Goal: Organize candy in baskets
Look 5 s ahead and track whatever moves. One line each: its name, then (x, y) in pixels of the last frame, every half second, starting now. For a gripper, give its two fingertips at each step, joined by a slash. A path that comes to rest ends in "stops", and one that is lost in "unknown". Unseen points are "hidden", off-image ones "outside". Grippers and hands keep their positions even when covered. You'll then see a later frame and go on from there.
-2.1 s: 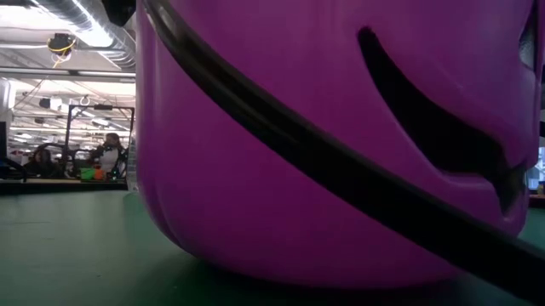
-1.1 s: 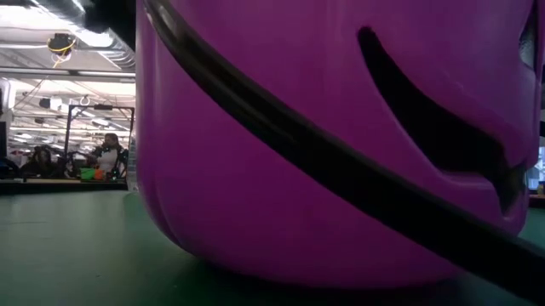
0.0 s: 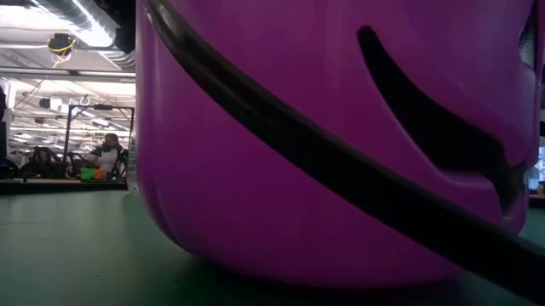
black gripper: outside outside outside outside (173, 153)/(194, 149) (170, 169)/(192, 165) (170, 174)/(192, 170) (170, 174)/(192, 170) (172, 174)/(191, 170) (176, 172)/(188, 169) (177, 170)/(187, 167)

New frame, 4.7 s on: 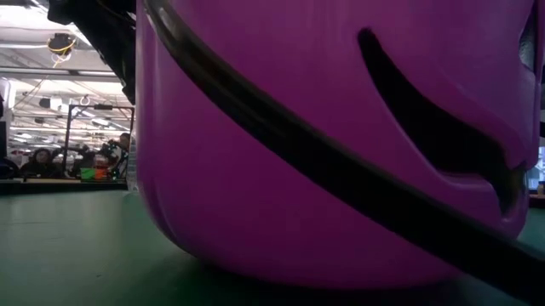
black gripper: (177, 172)/(187, 168) (183, 163)/(193, 160) (197, 148)/(207, 144) (204, 140)/(215, 137) (204, 140)/(215, 137) (207, 138)/(217, 134) stops

